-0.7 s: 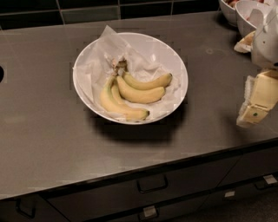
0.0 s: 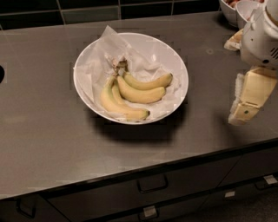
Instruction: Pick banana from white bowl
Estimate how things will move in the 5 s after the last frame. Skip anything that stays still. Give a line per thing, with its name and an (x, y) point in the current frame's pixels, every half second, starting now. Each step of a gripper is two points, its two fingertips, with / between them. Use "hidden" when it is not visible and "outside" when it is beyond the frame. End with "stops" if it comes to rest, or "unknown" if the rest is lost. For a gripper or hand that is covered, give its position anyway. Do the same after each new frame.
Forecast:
robot gripper: (233, 122)/(226, 46) (214, 115)/(206, 43) (194, 109)/(187, 40) (165, 103)/(162, 41) (147, 102)/(149, 46) (142, 98)/(145, 51) (134, 101)/(136, 58) (128, 110)/(130, 65) (127, 120)/(130, 74) (126, 124)/(129, 79) (126, 121)/(129, 79)

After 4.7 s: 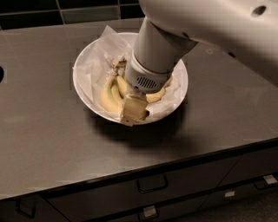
robot gripper: (126, 124)/(129, 79) (126, 119)/(130, 79) (127, 114)/(130, 80) (127, 112)/(130, 82) (127, 115)/(130, 87) (127, 118)/(130, 93) (127, 119)/(129, 97) (126, 120)/(129, 102) (126, 120)/(128, 106) (126, 120)/(128, 107) (126, 114)/(128, 101)

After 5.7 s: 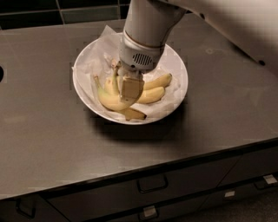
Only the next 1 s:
yellow banana: (118, 99) (120, 90) (123, 82)
robot gripper: (126, 102)/(129, 90) (125, 94)/(127, 82) (123, 85)/(126, 74)

